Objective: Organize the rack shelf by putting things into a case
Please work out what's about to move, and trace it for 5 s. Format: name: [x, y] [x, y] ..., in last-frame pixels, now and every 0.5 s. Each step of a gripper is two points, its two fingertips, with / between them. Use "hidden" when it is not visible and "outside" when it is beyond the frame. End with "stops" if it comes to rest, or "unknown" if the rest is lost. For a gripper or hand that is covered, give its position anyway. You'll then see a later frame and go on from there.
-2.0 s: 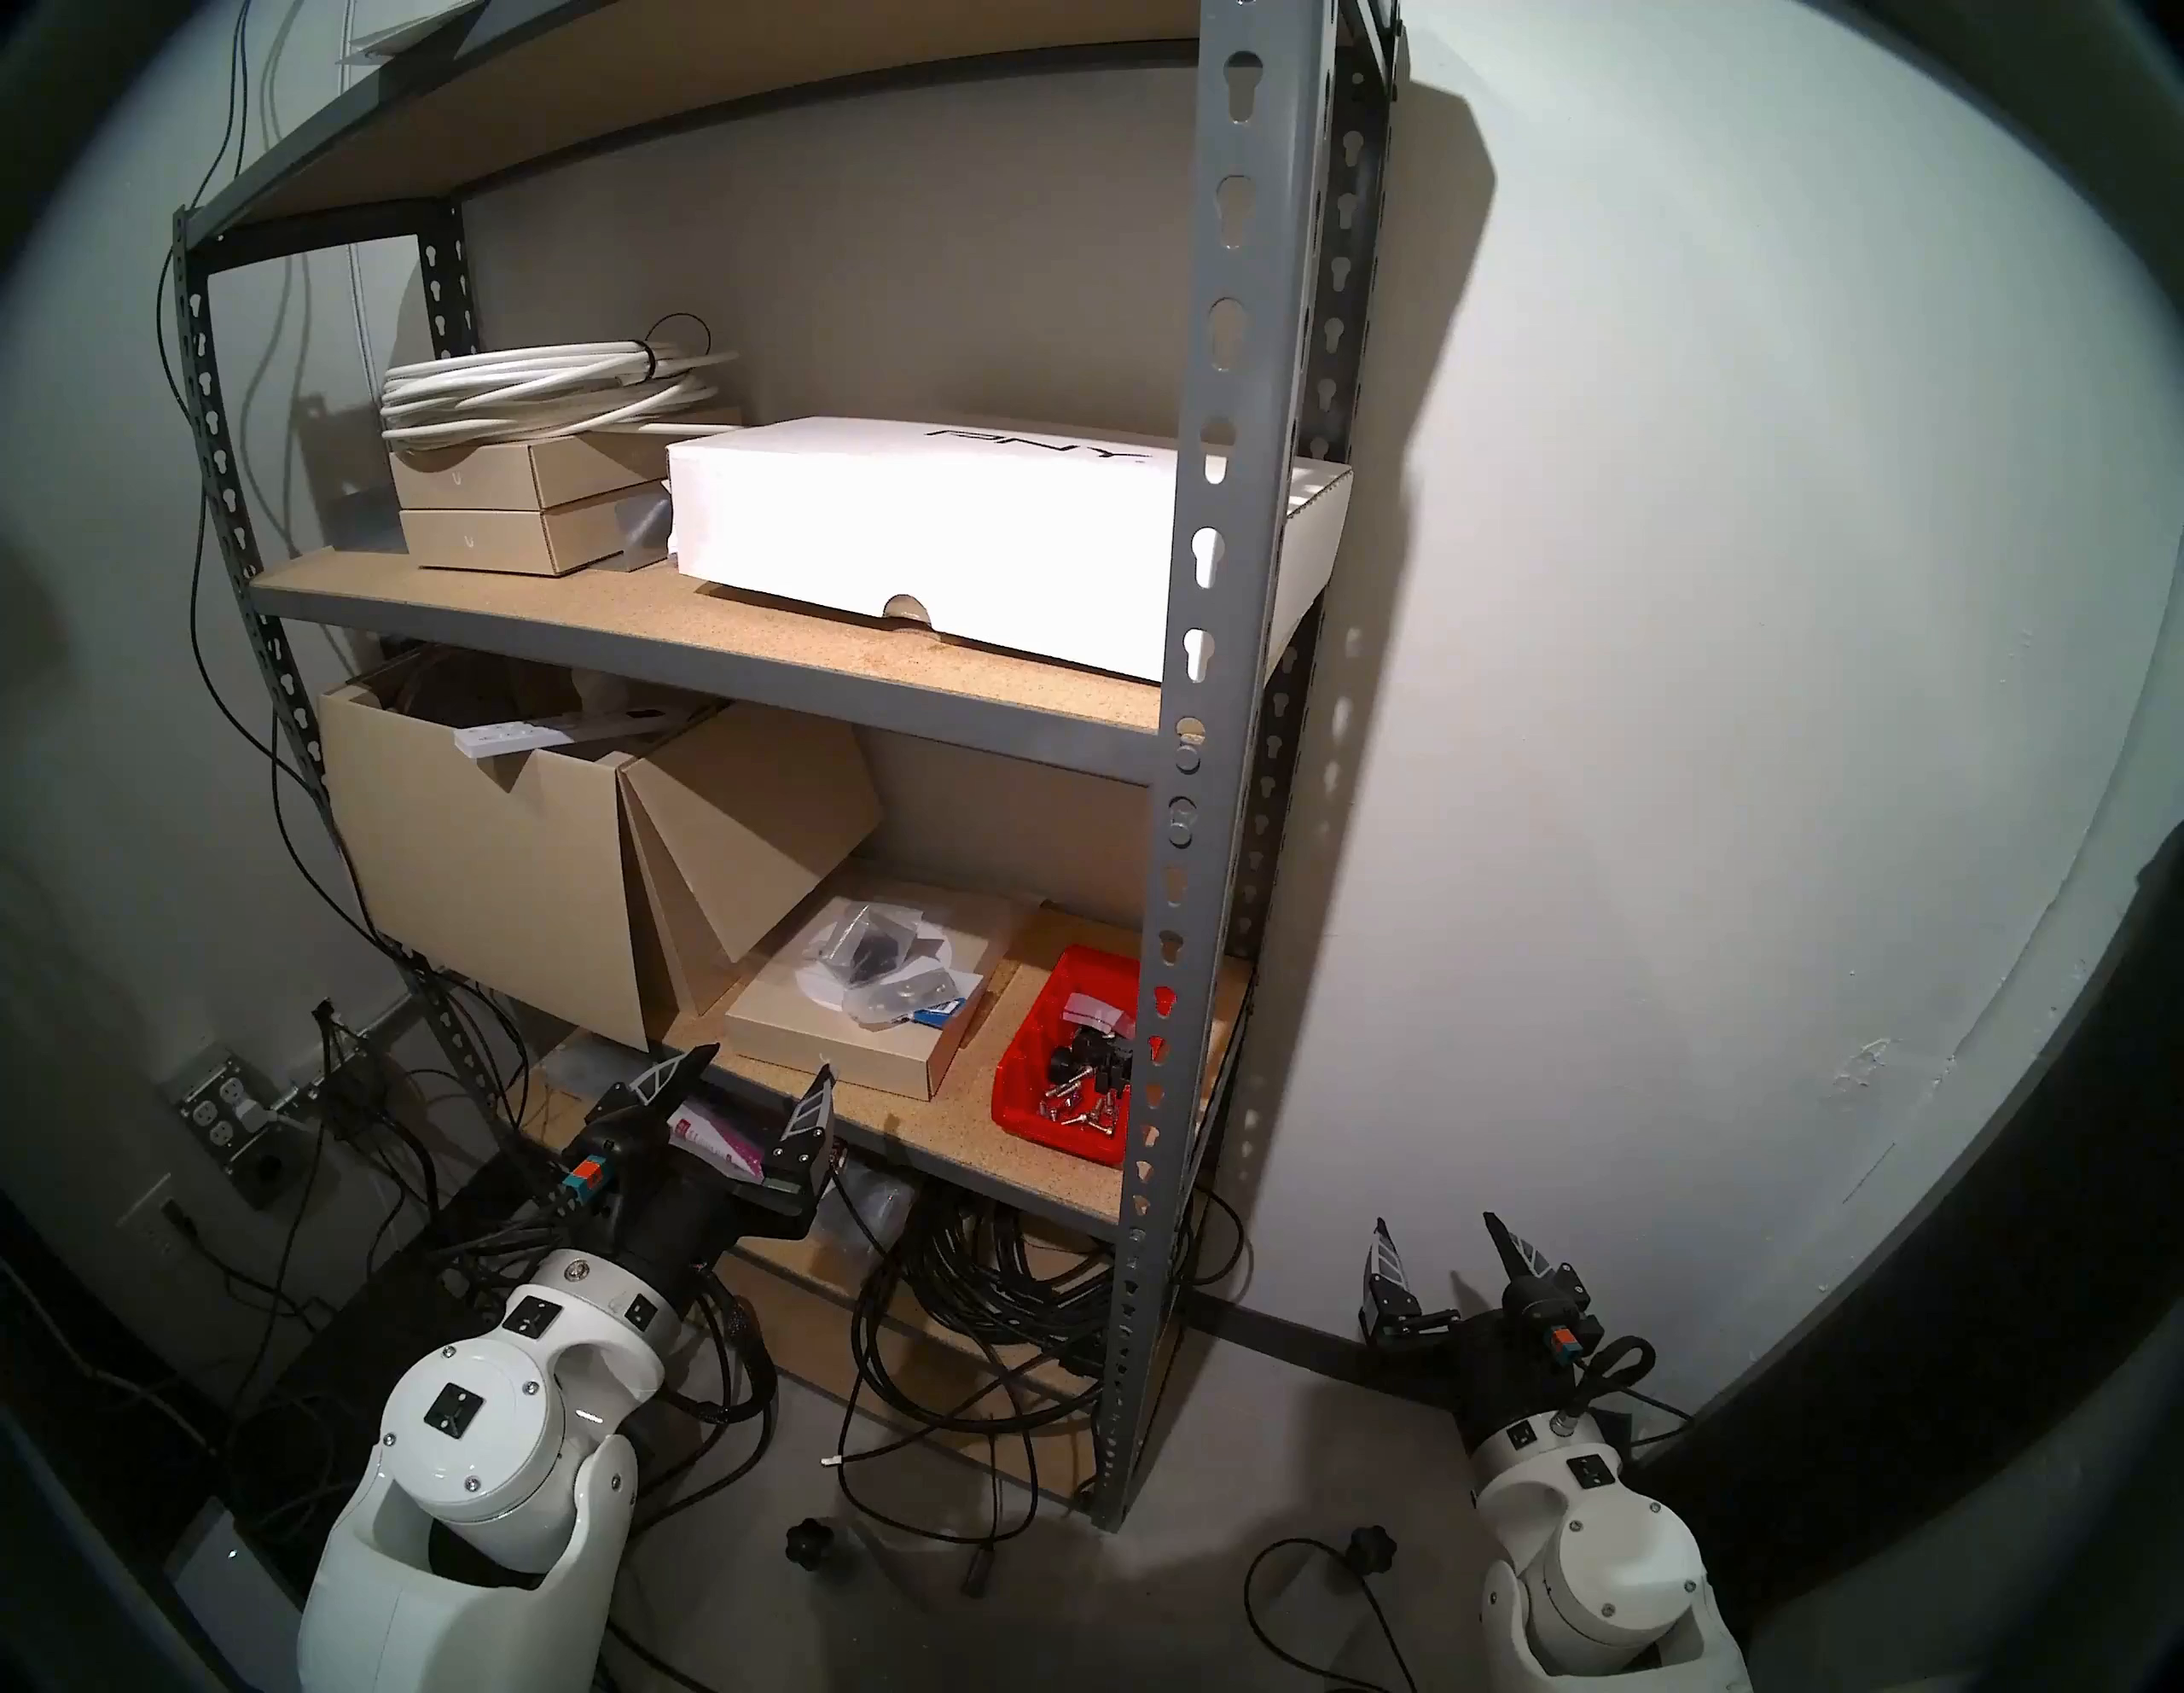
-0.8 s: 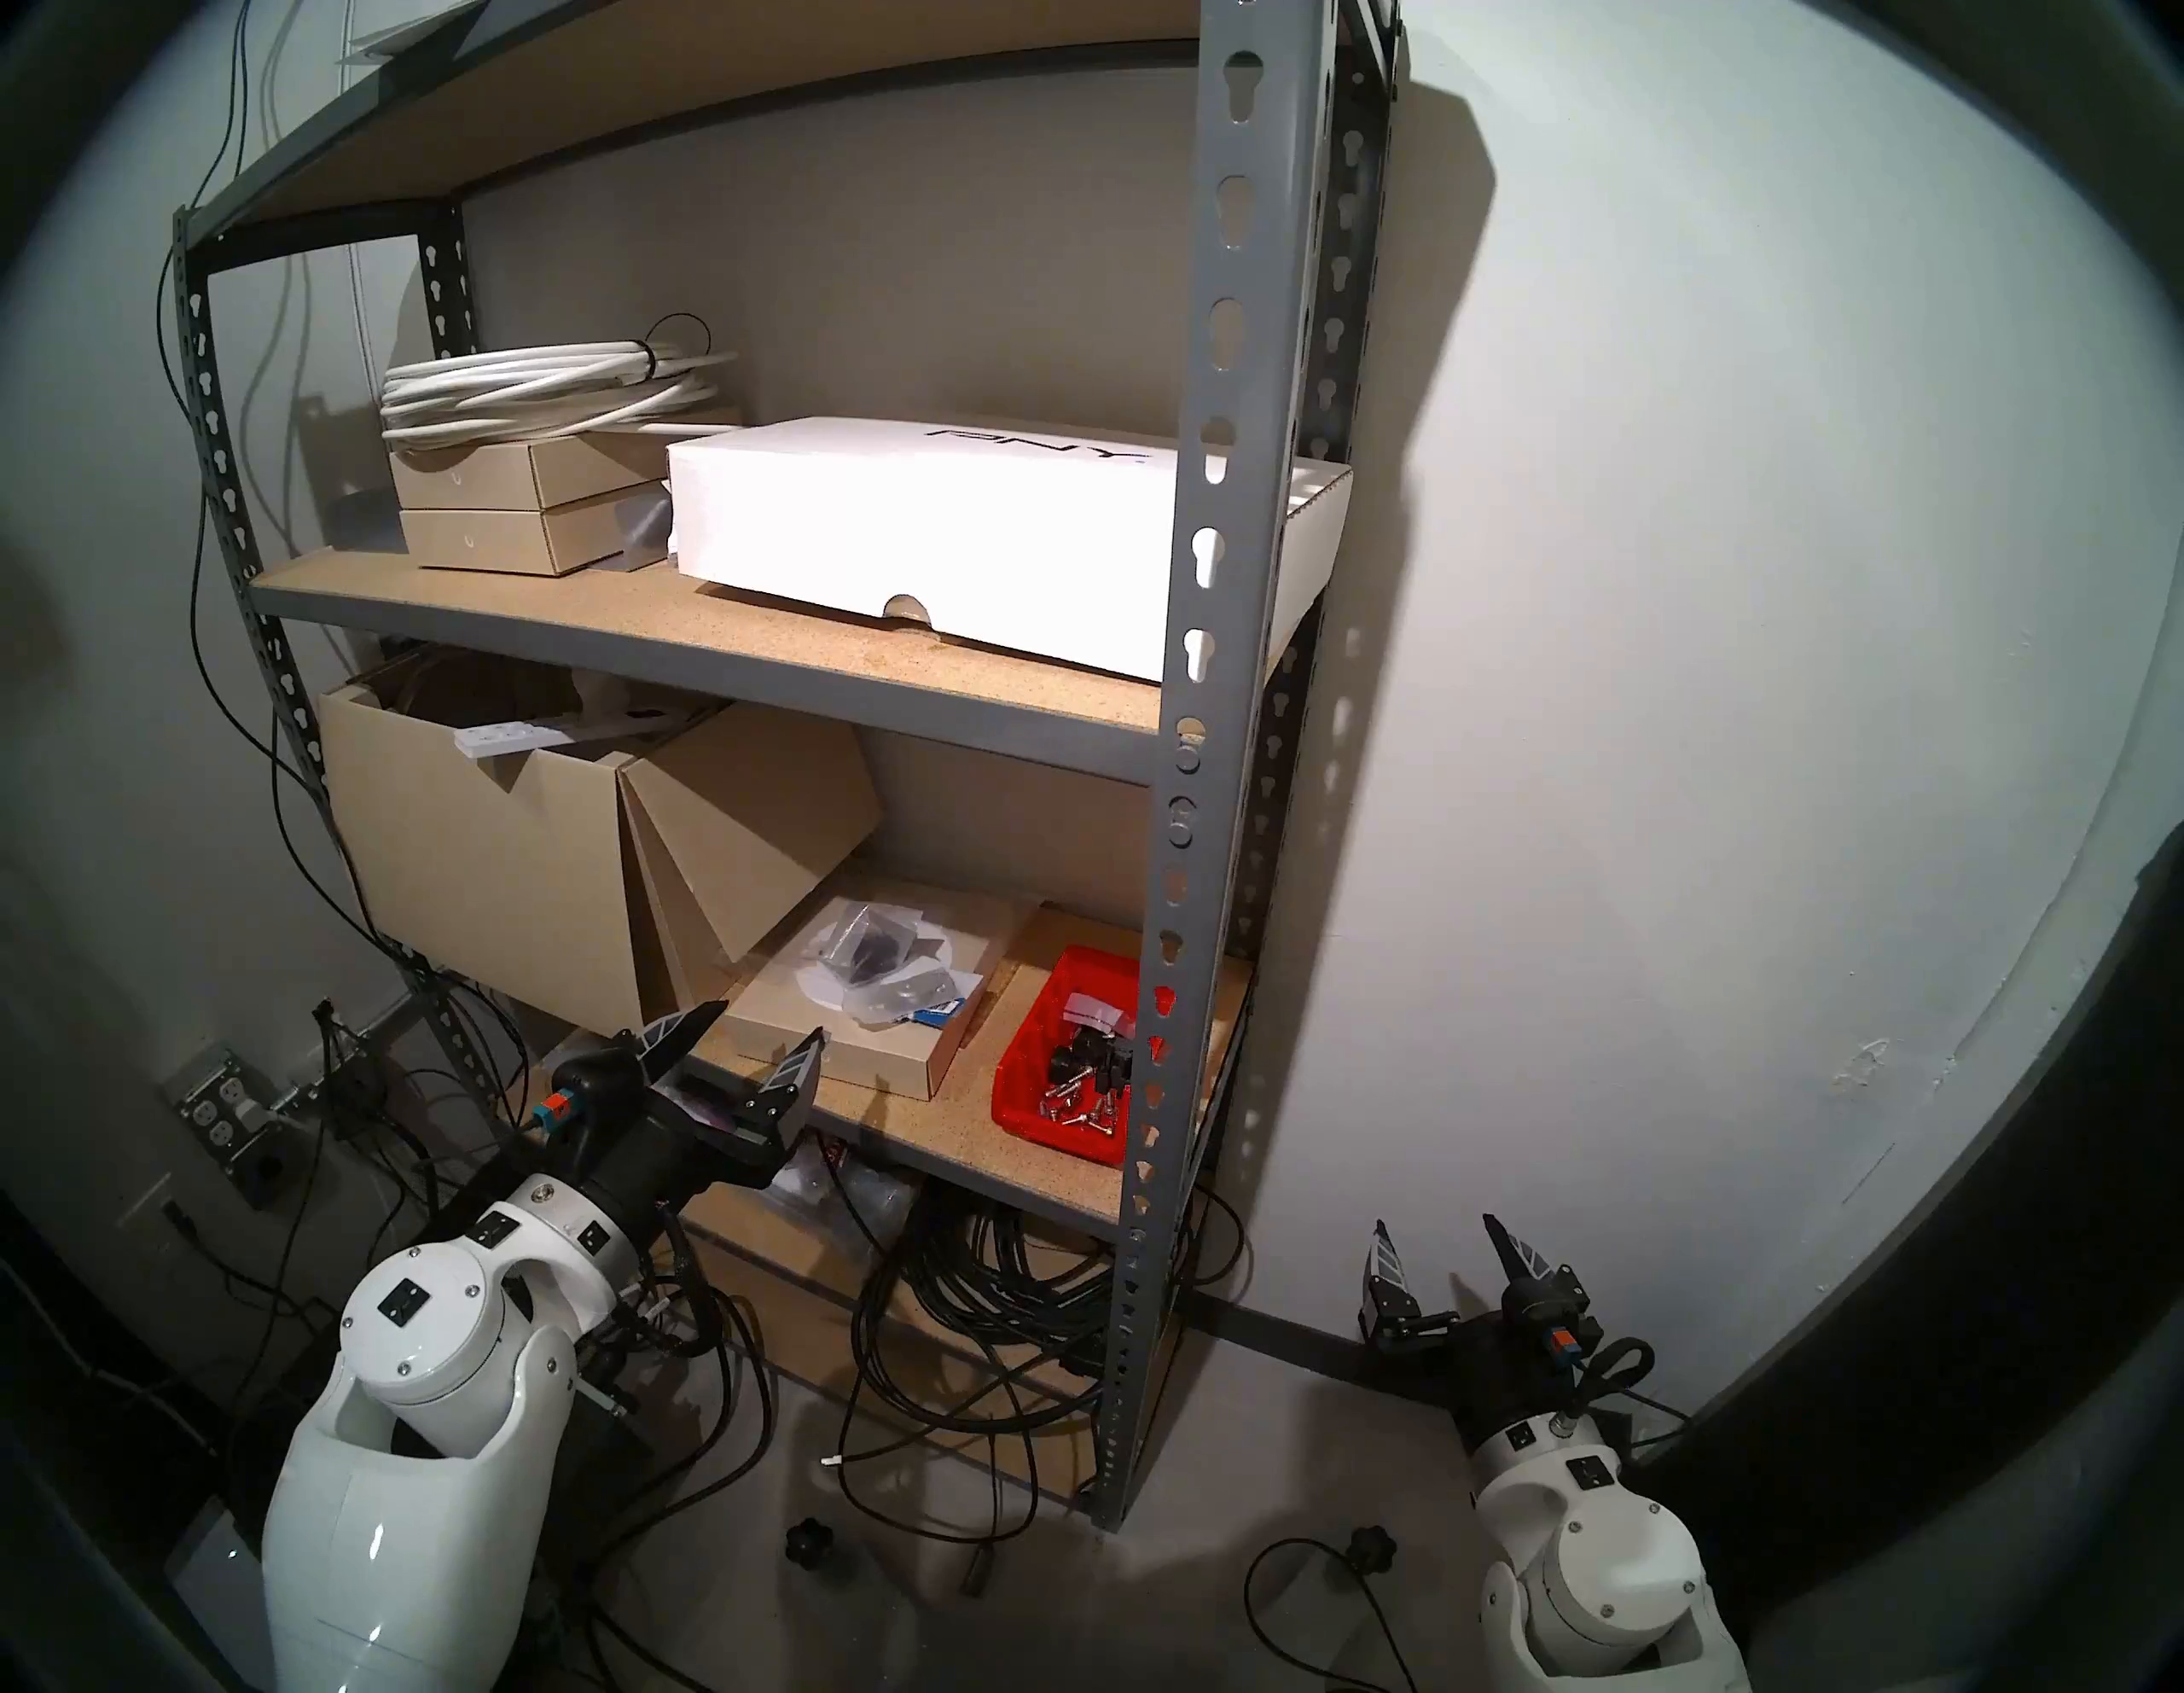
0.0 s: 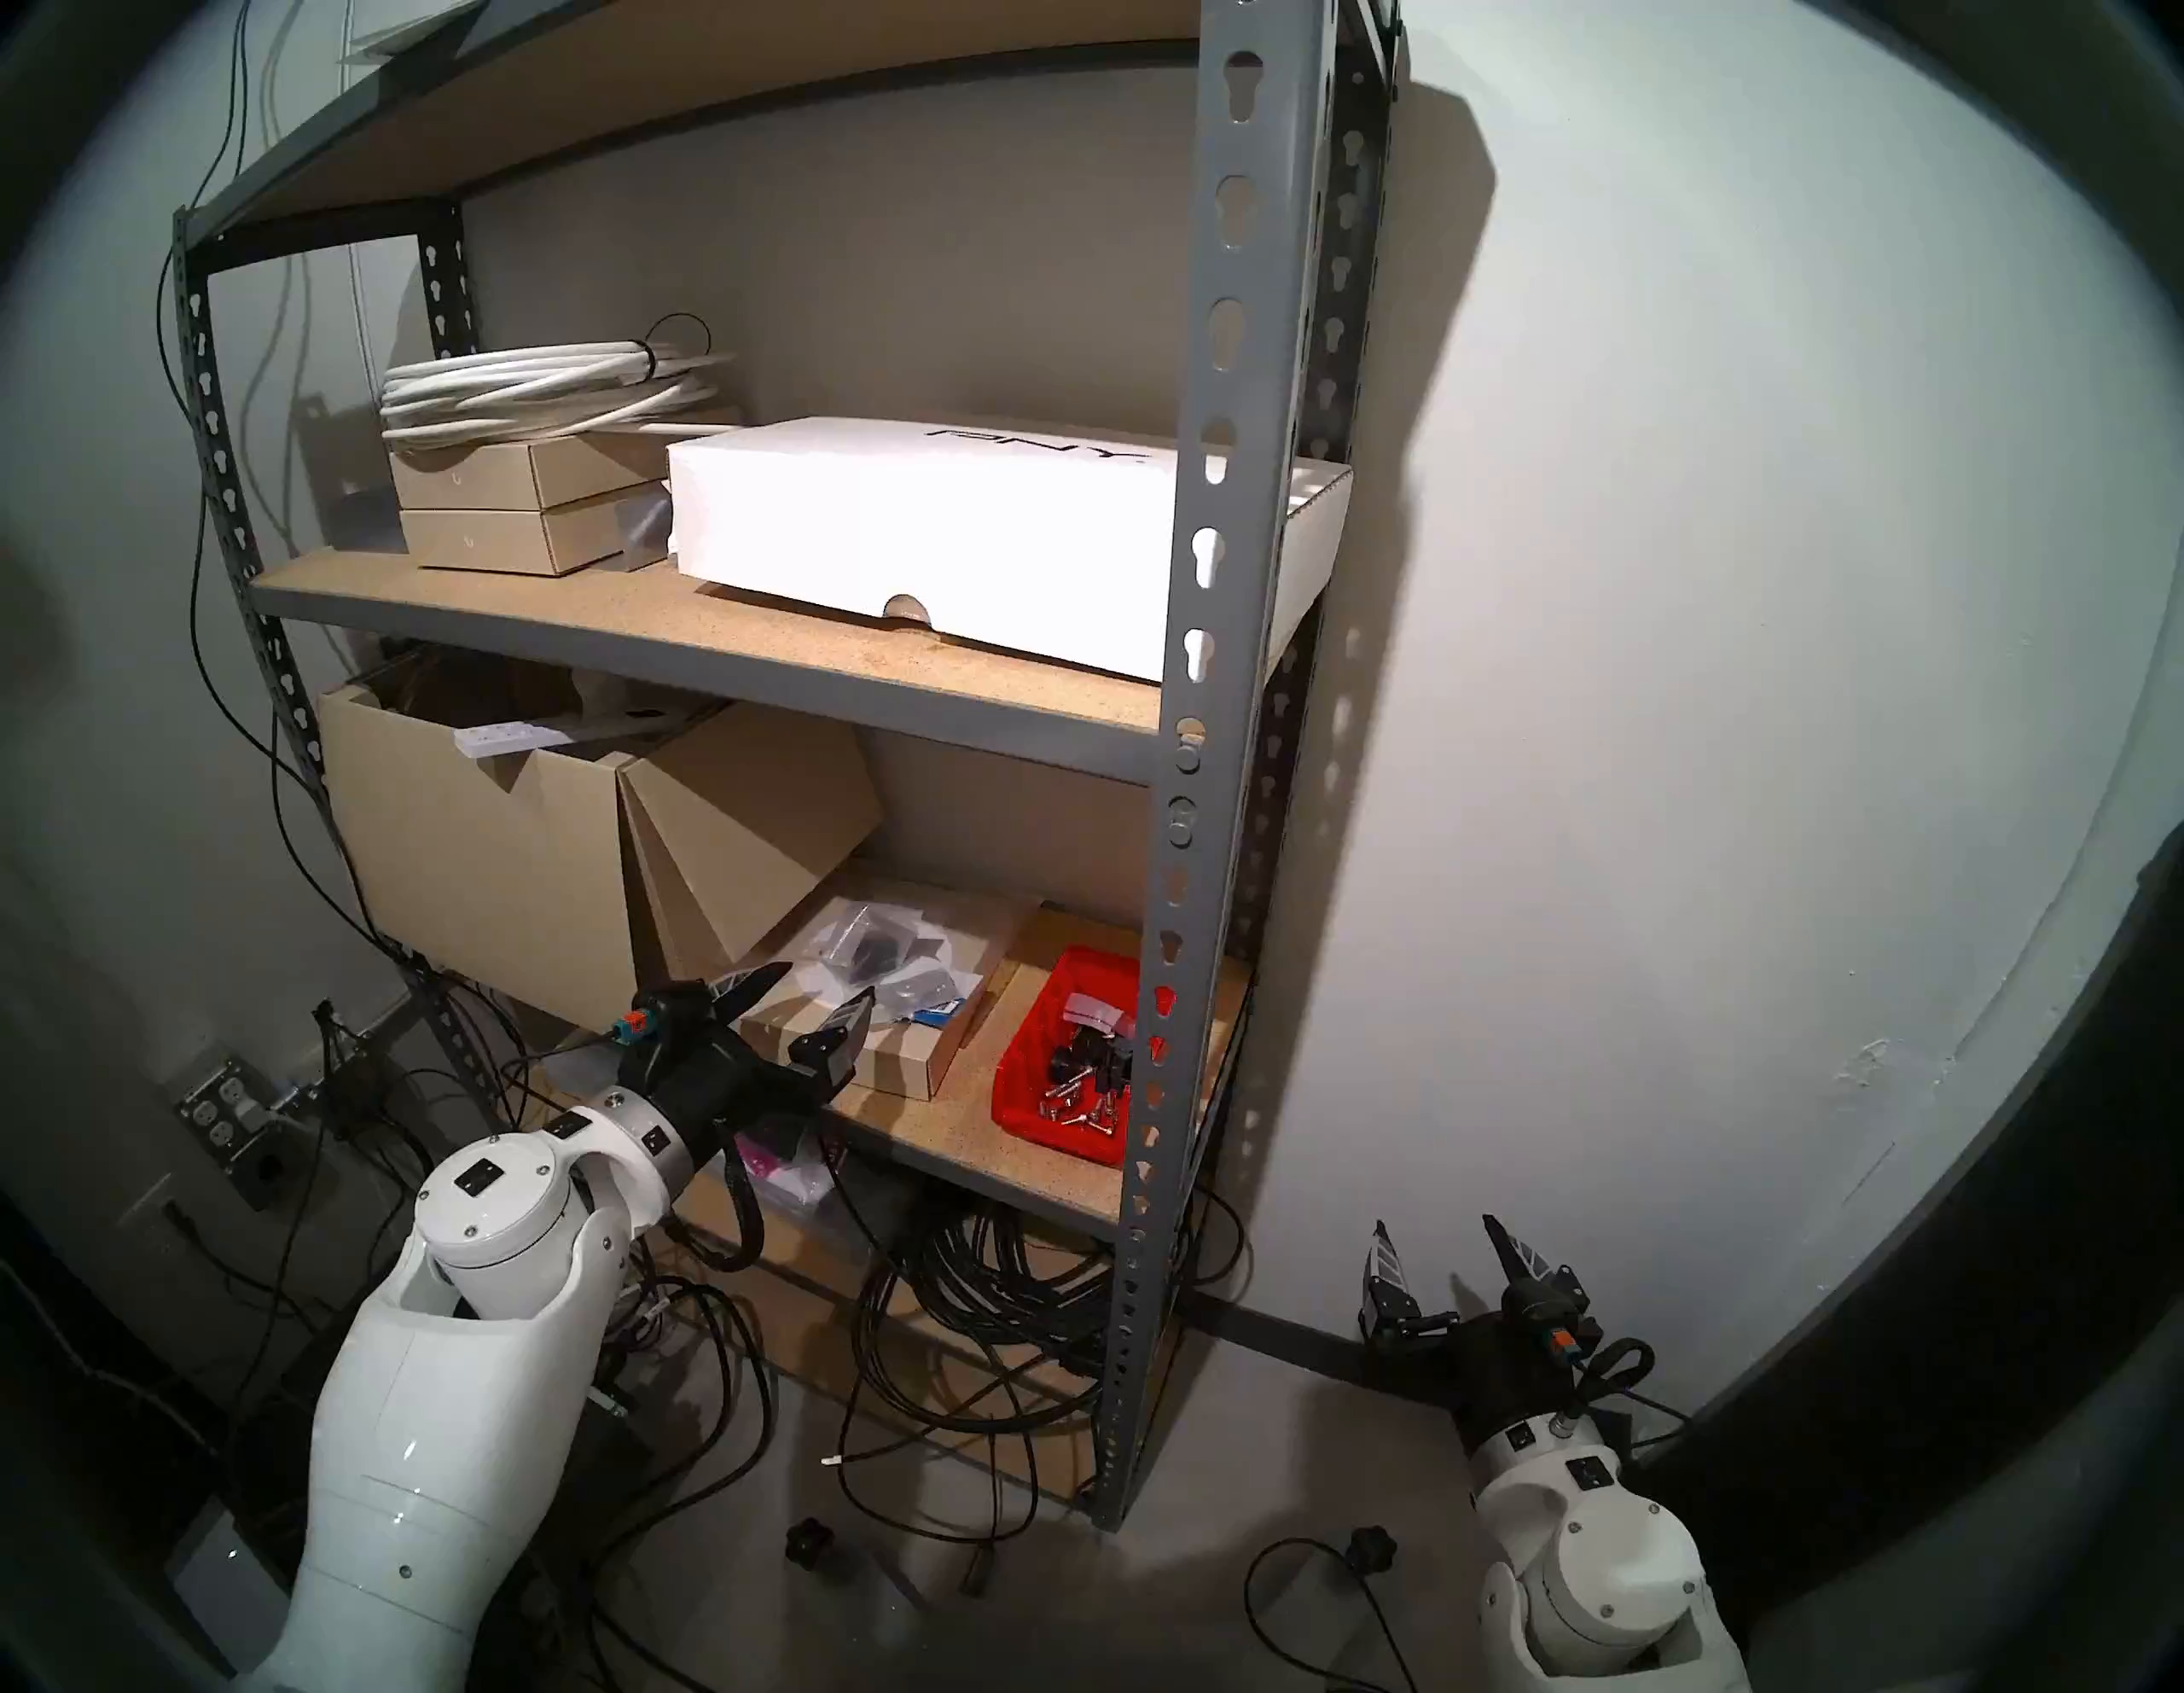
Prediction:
clear plastic bag with dark parts: [870, 949] [870, 949] [870, 949] [863, 942] [846, 925] [870, 908] [894, 891] [986, 949] [1054, 993] [1089, 987] [1102, 983]
robot's left gripper: [787, 962]/[868, 986] [796, 942]/[876, 963] [814, 931]/[892, 951] [835, 920]/[884, 932] [841, 909]/[850, 912] [844, 872]/[847, 873] [902, 882]/[905, 883] [992, 948]/[995, 948] [1059, 985]/[1062, 986] [1091, 976]/[1094, 977] [1103, 974]/[1106, 974]

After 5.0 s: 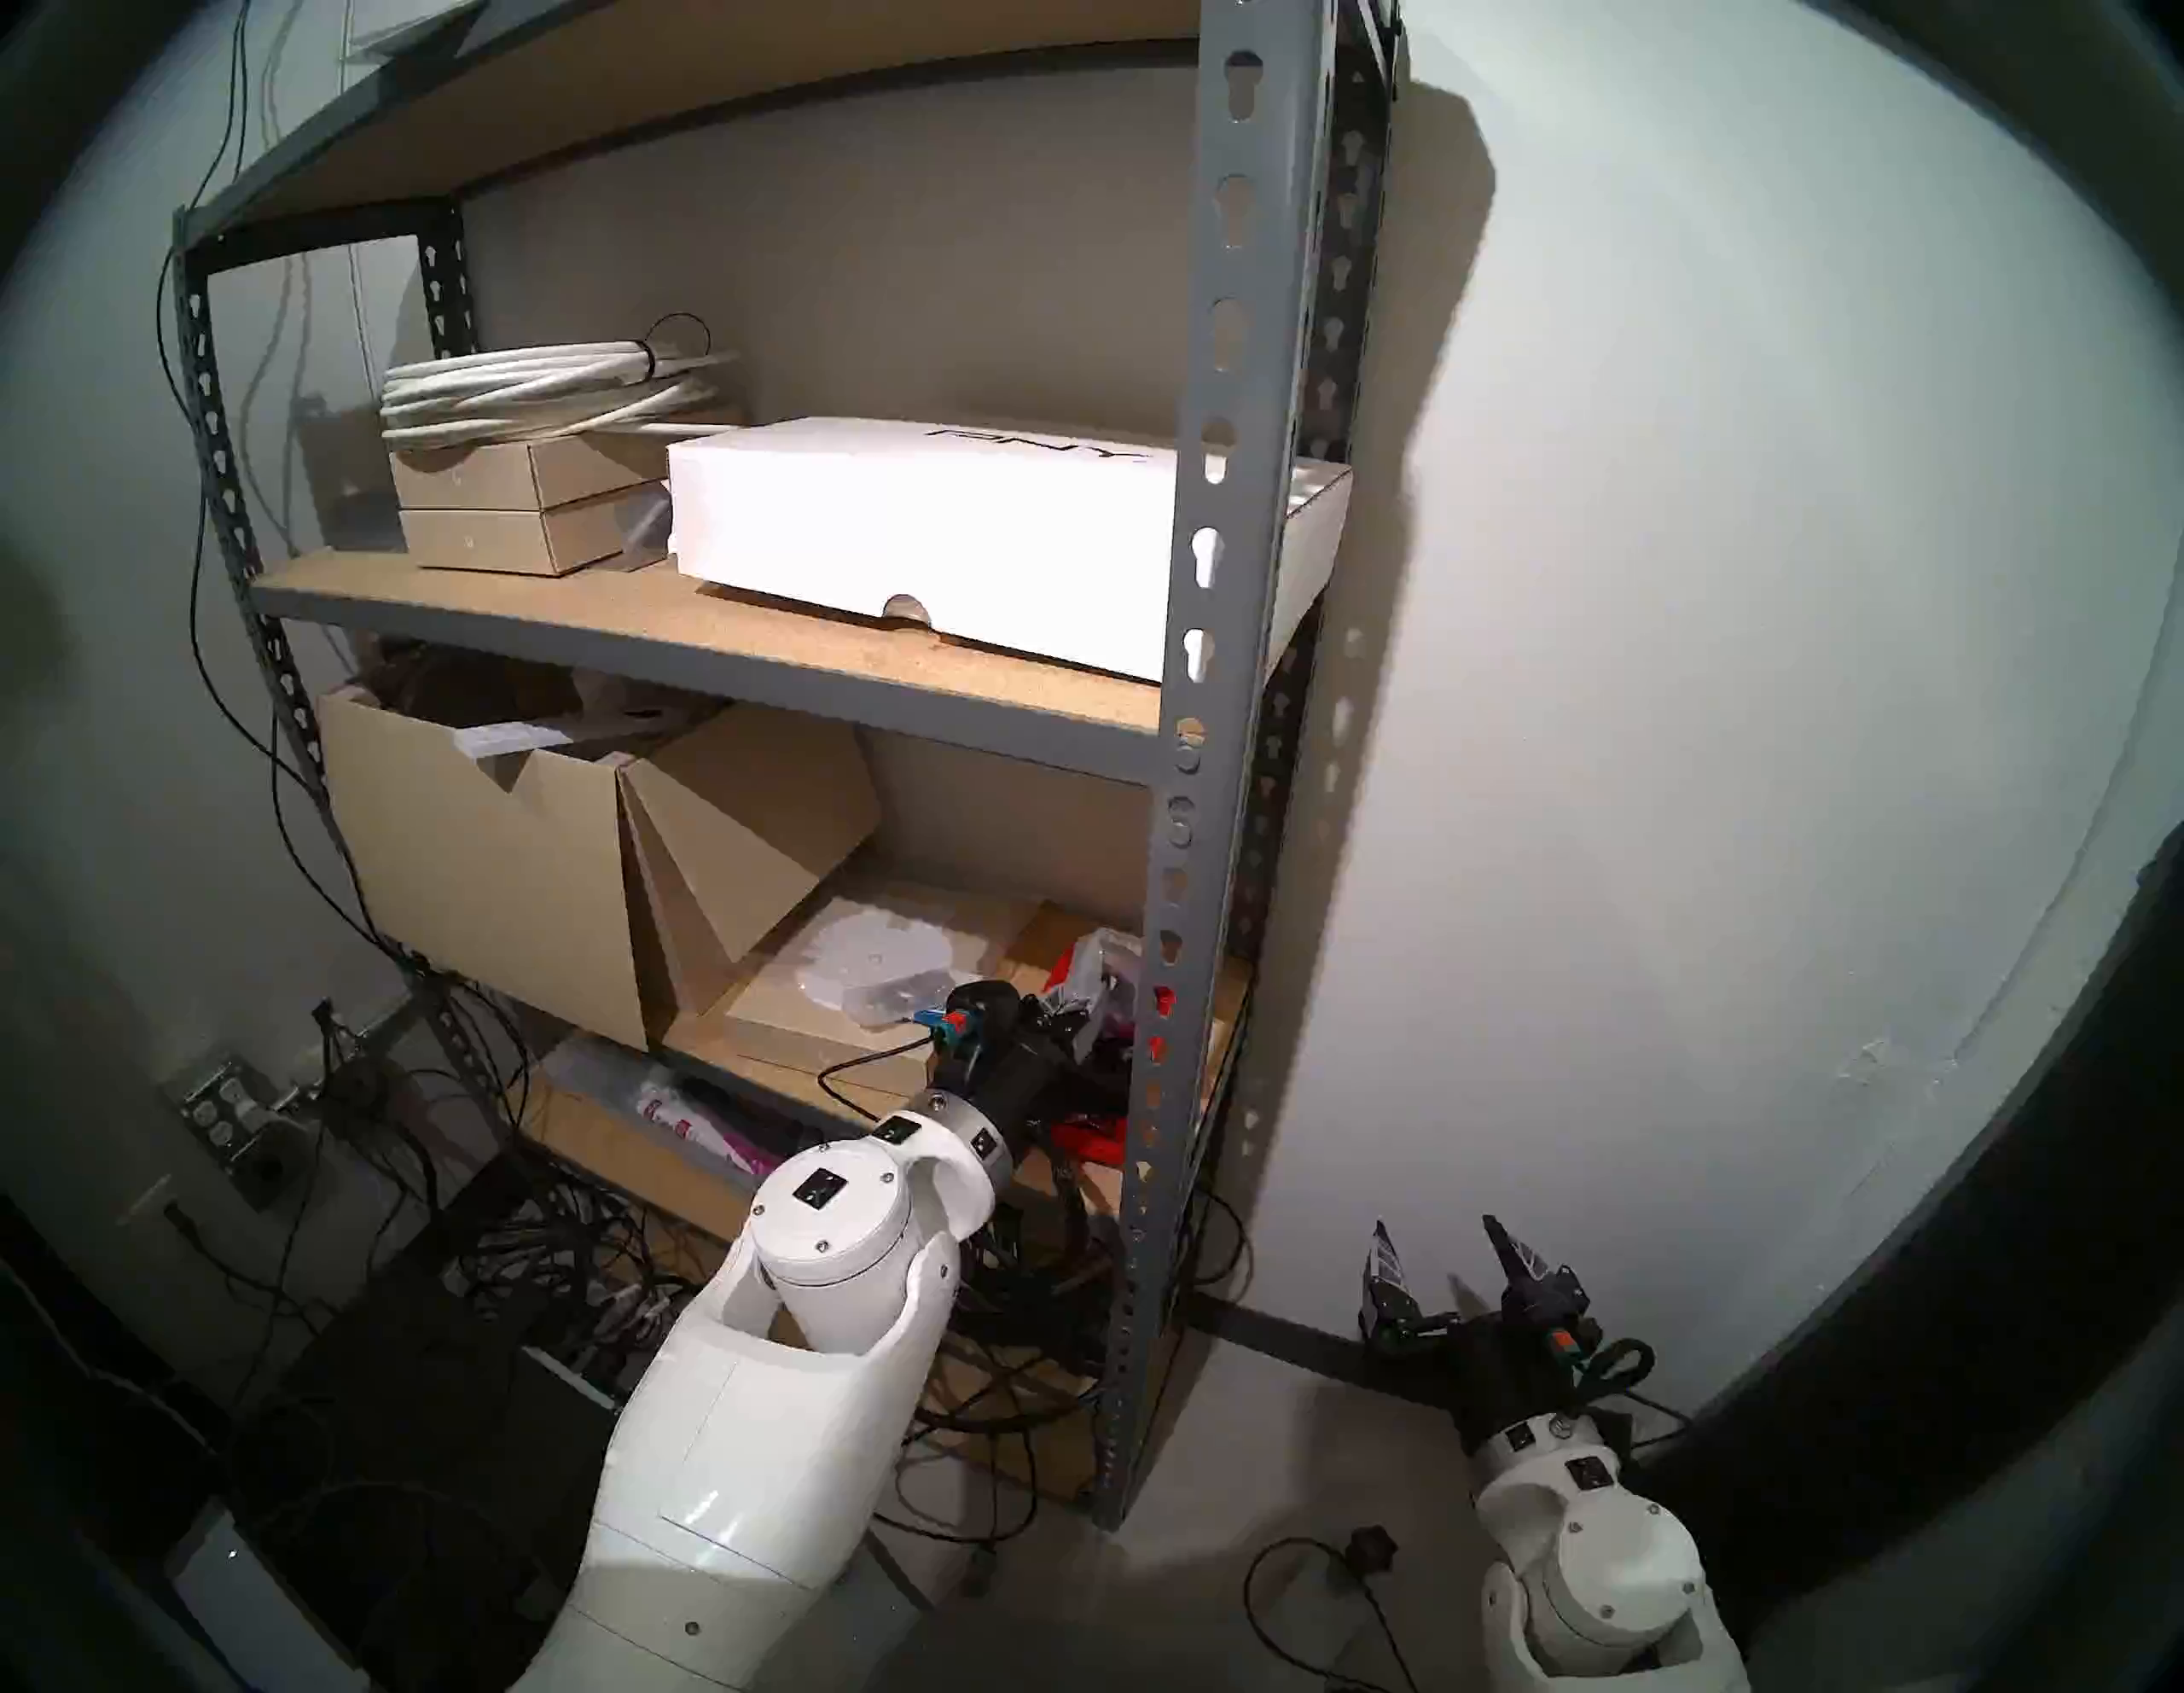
clear plastic bag with dark parts: [1102, 983] [1114, 998] [1111, 1026] [1098, 1056] stops
robot's left gripper: [1103, 974]/[1106, 974] [1115, 968]/[1129, 973] [1094, 953]/[1148, 969] [1045, 941]/[1121, 962] [991, 916]/[1072, 938] [894, 932]/[966, 959] [841, 959]/[903, 986] [845, 988]/[902, 1016] [840, 993]/[895, 1020] [845, 986]/[896, 1010] [865, 982]/[910, 1004]

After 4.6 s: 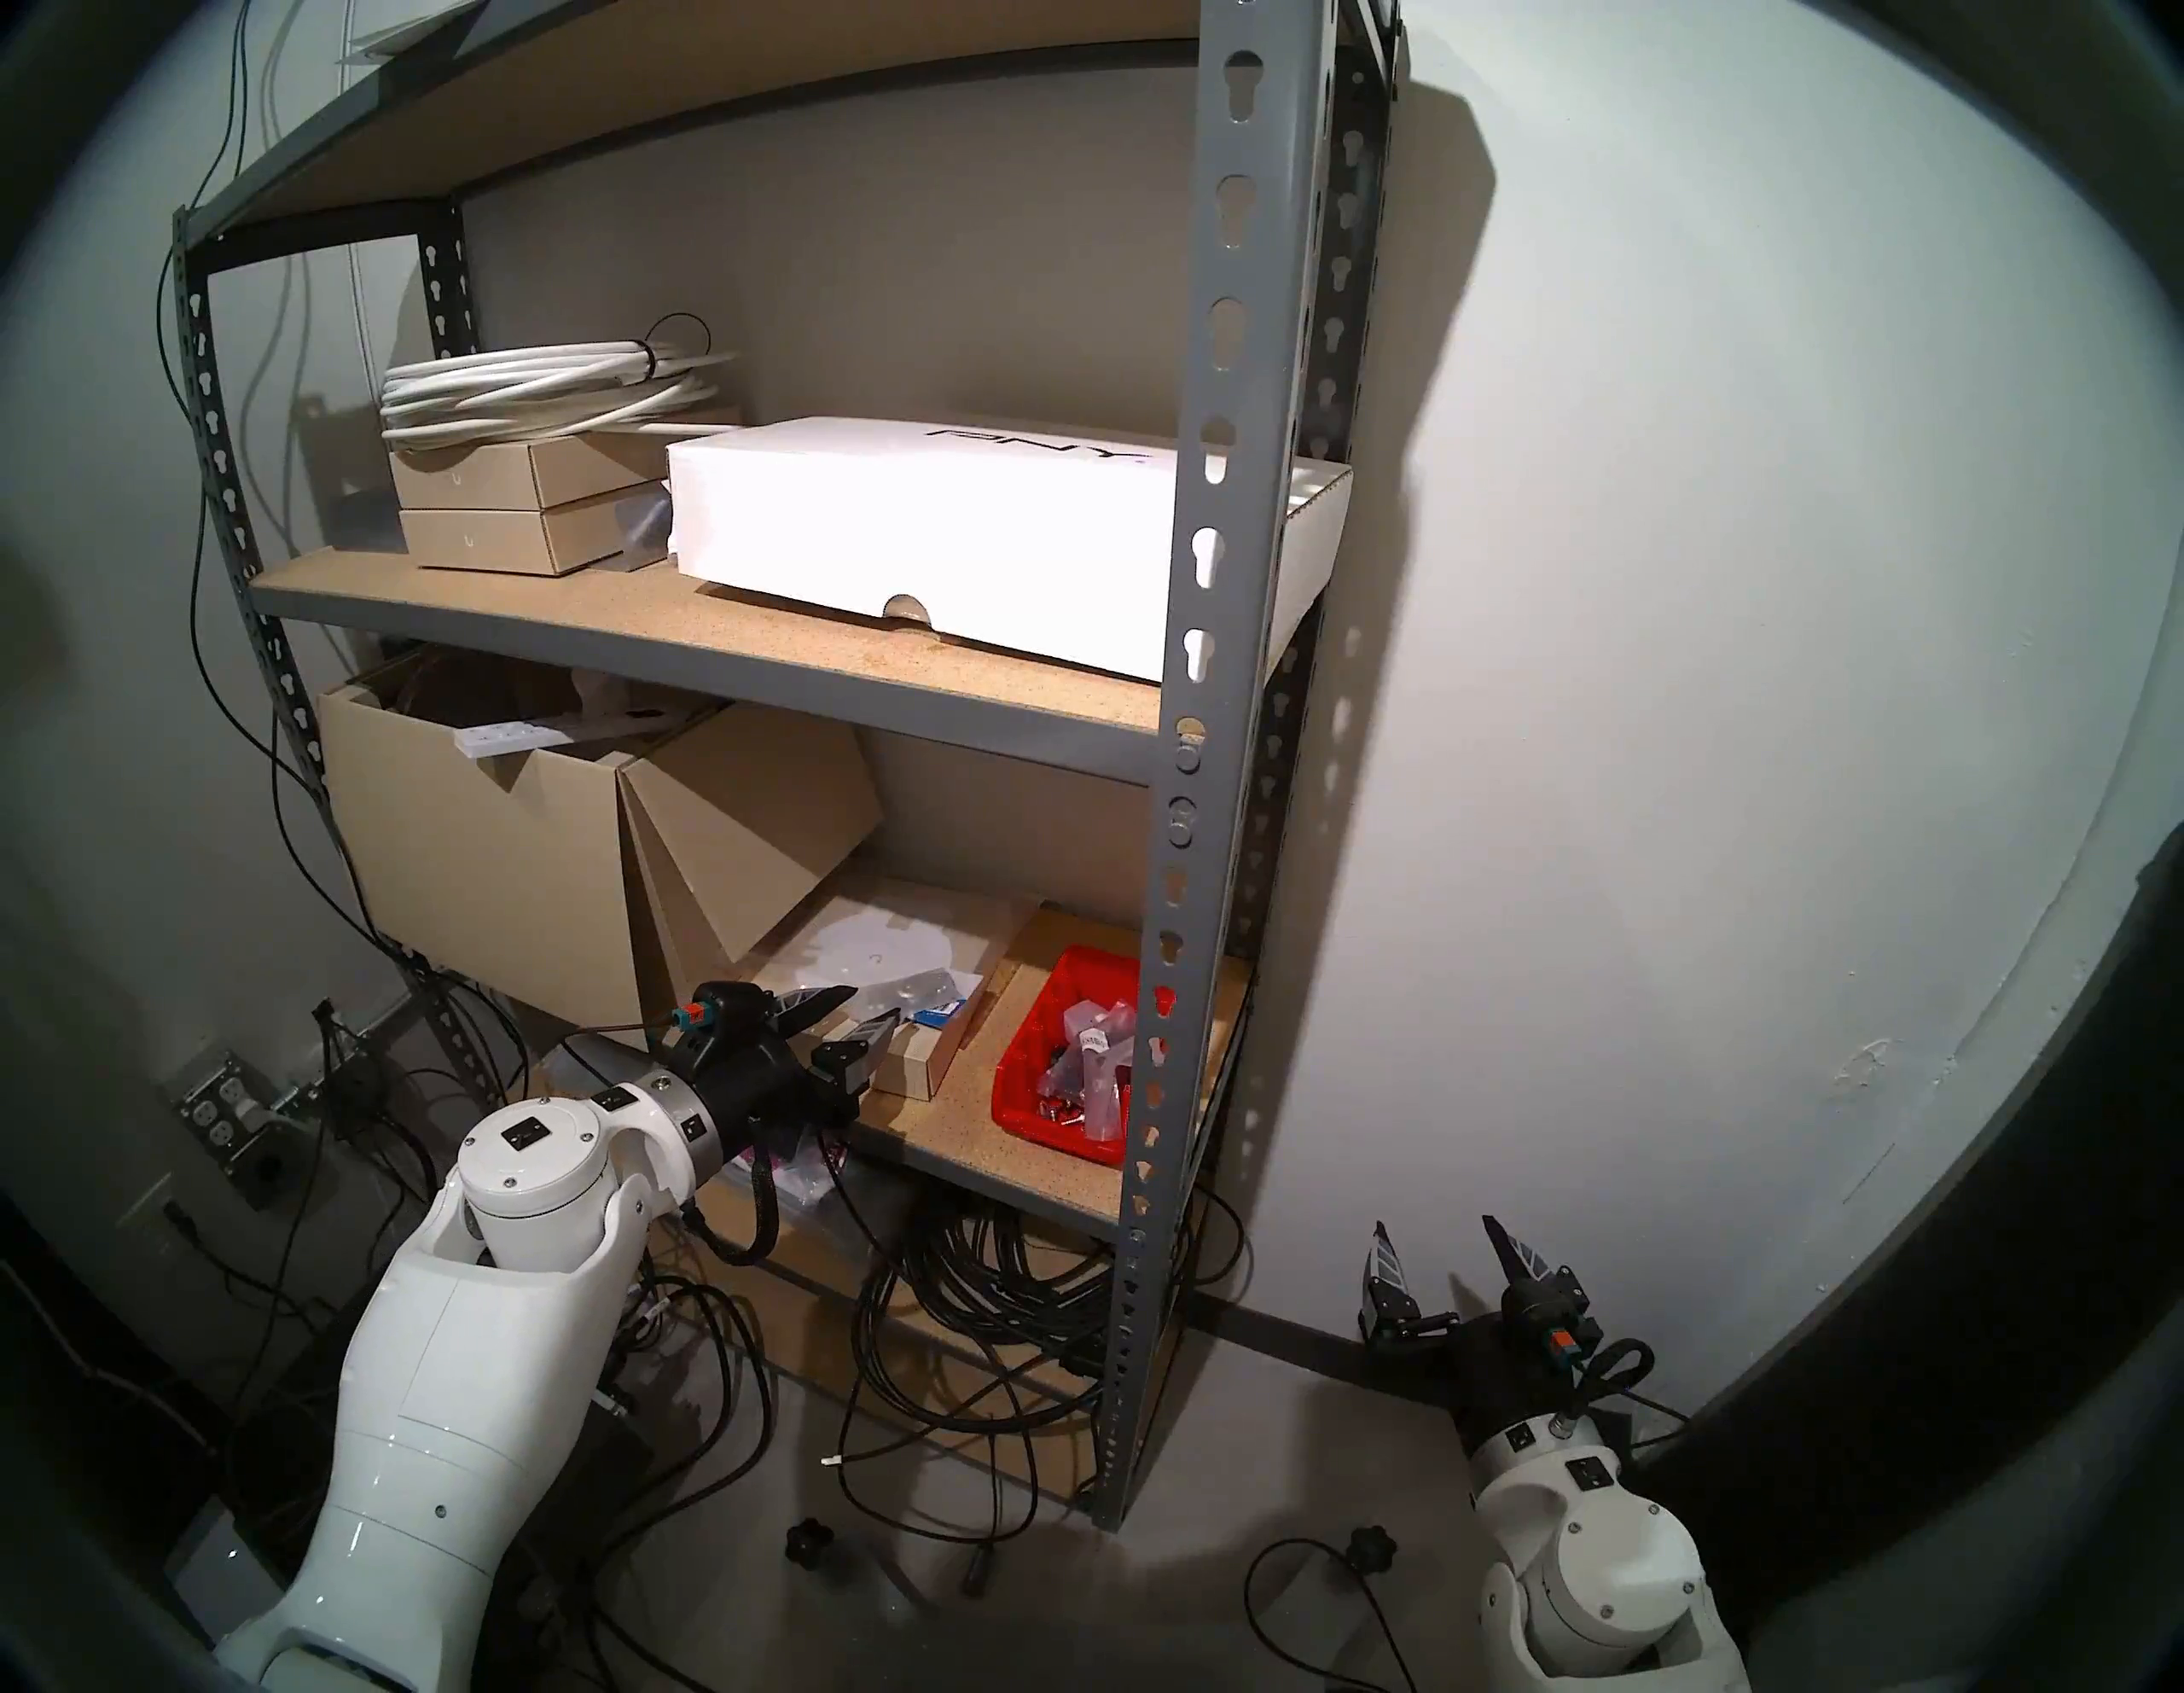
robot's left gripper: [849, 985]/[898, 1009] [866, 978]/[912, 1000] [866, 973]/[911, 997] [859, 988]/[910, 1015] [867, 992]/[911, 1015] [870, 995]/[905, 1013] [865, 1005]/[898, 1024] [857, 997]/[895, 1017] [873, 989]/[885, 994] [880, 980]/[883, 981] [906, 975]/[909, 976]

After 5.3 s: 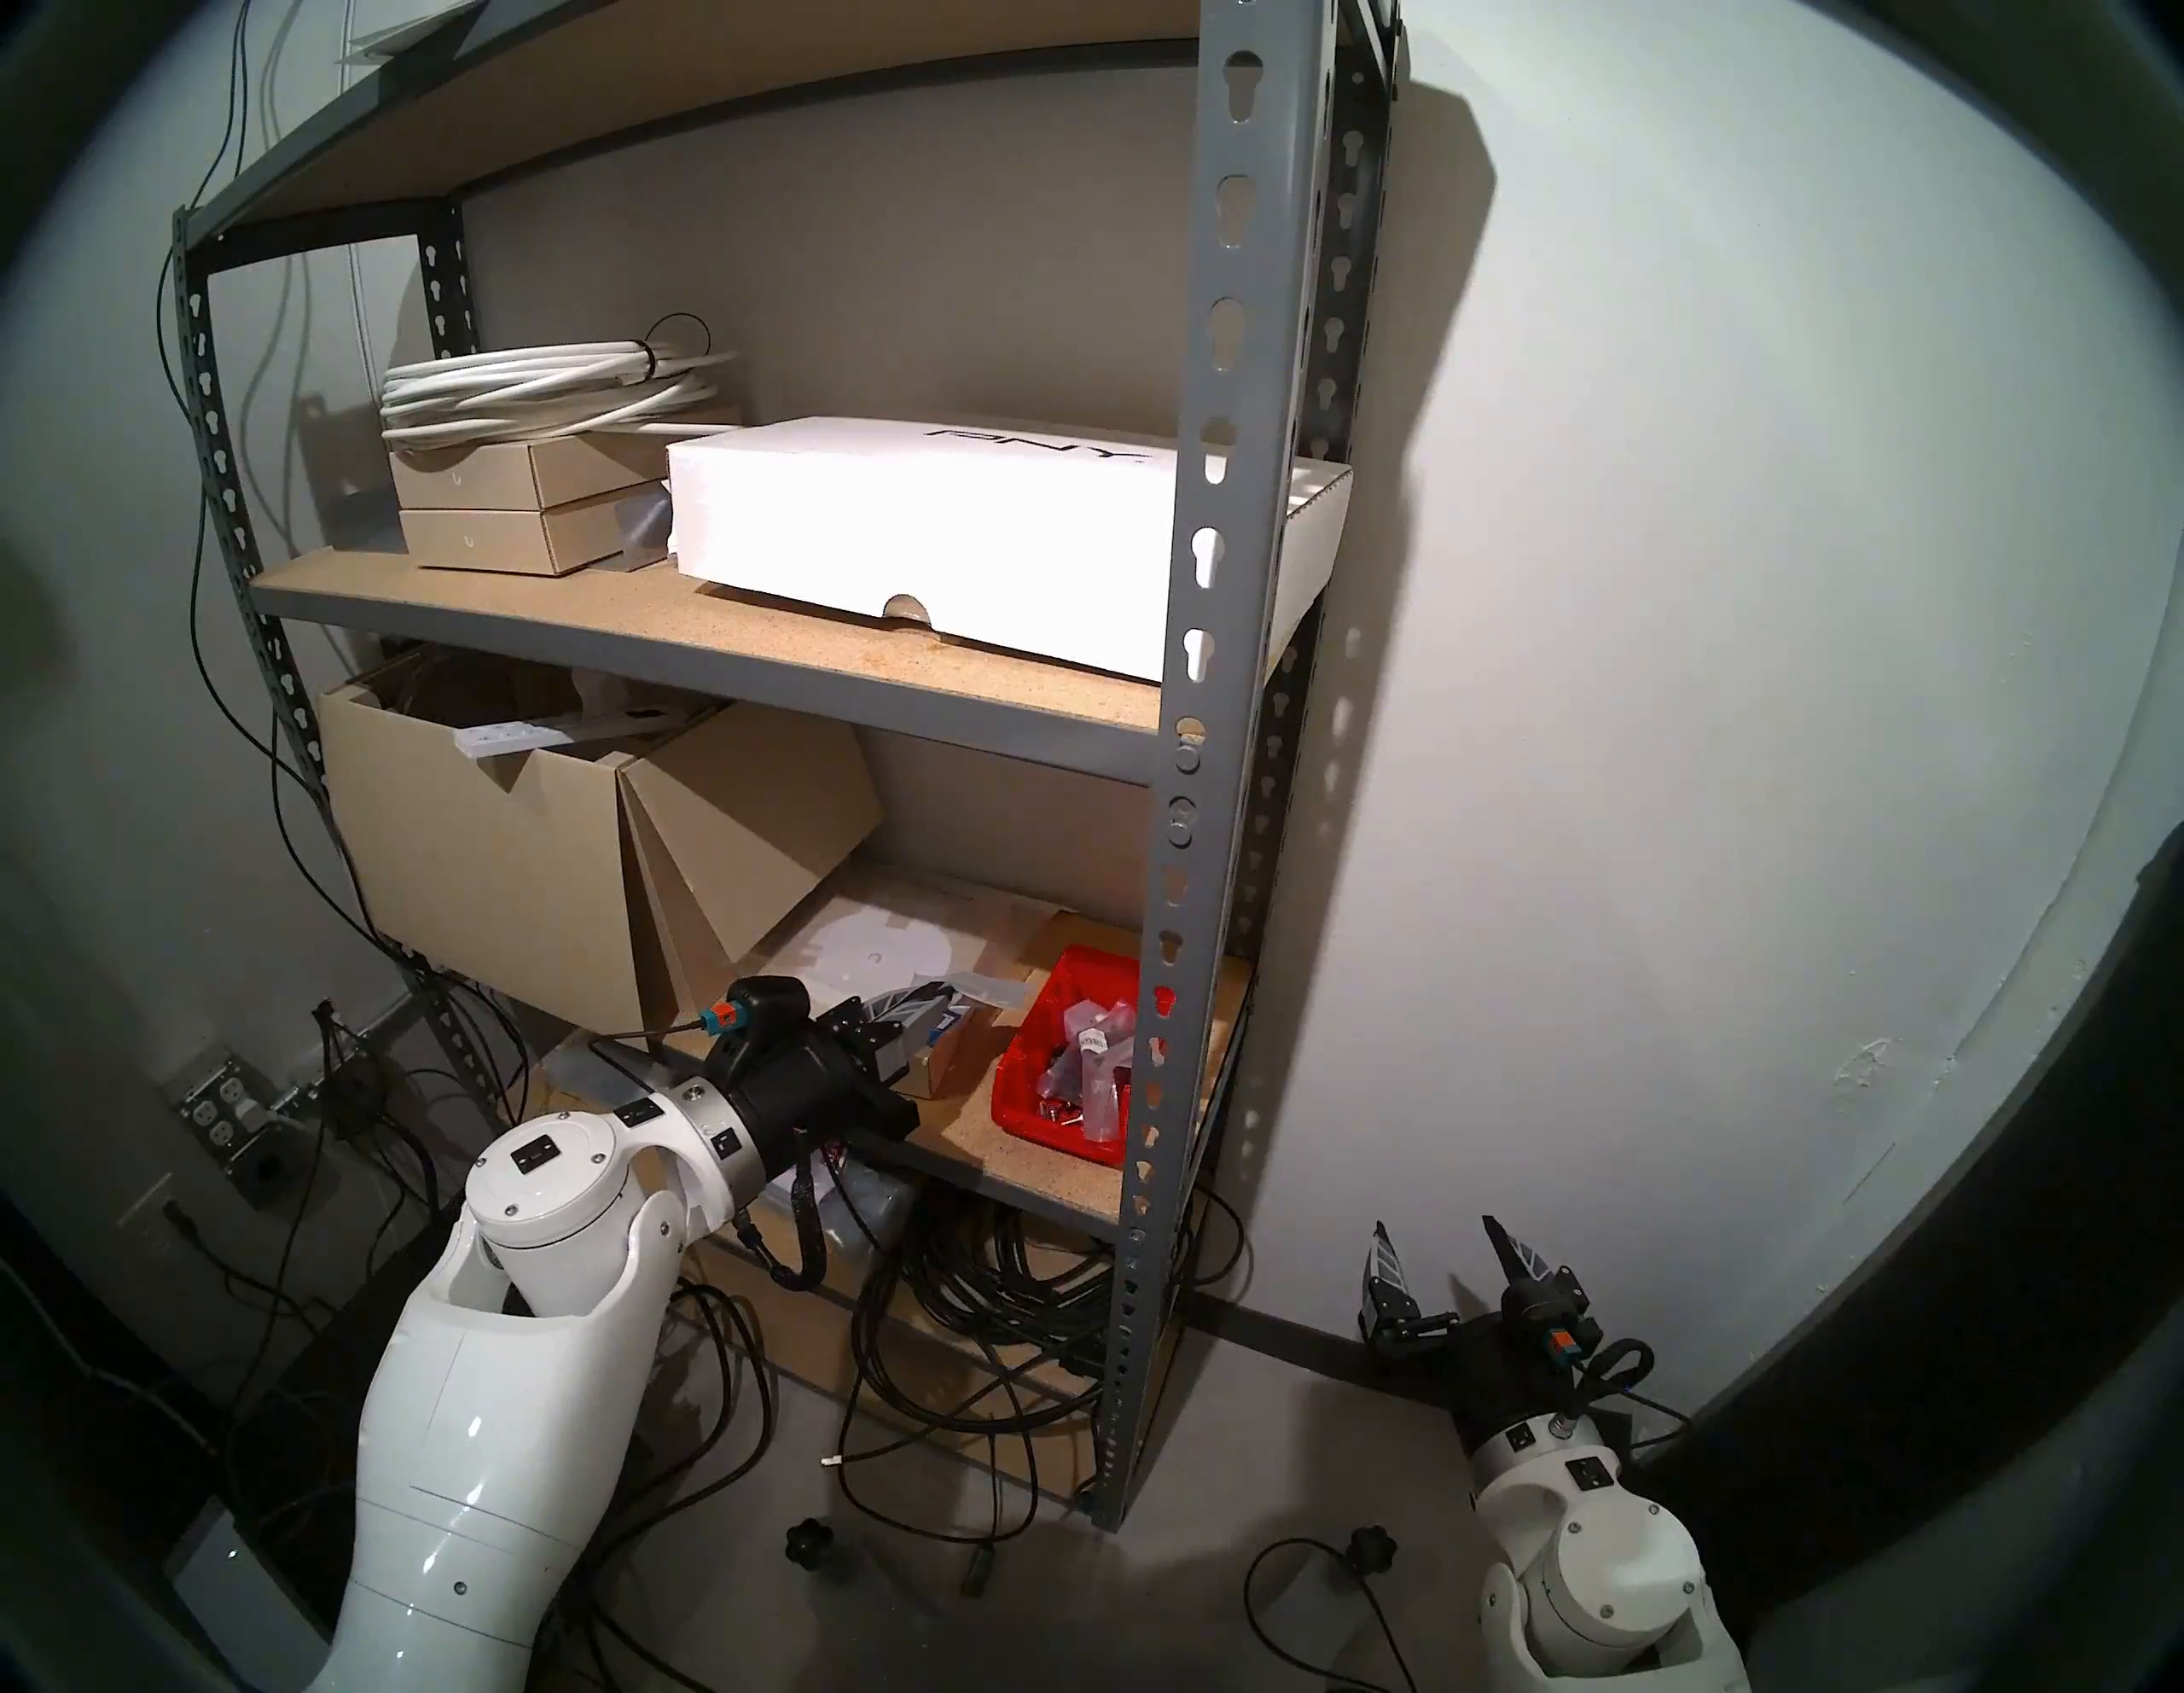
small clear plastic packet: [973, 990] [1037, 983] [1082, 990] [1092, 1000] [1098, 983] [1102, 982] [1099, 1002] stops
robot's left gripper: [949, 986]/[952, 987] [1018, 975]/[1021, 976] [1057, 981]/[1060, 983] [1071, 987]/[1074, 989] [1081, 968]/[1084, 969] [1086, 965]/[1101, 975] [1079, 980]/[1094, 991] [1048, 952]/[1104, 995] [1005, 951]/[1068, 987] [1002, 995]/[1066, 1030] [989, 1012]/[1053, 1045]

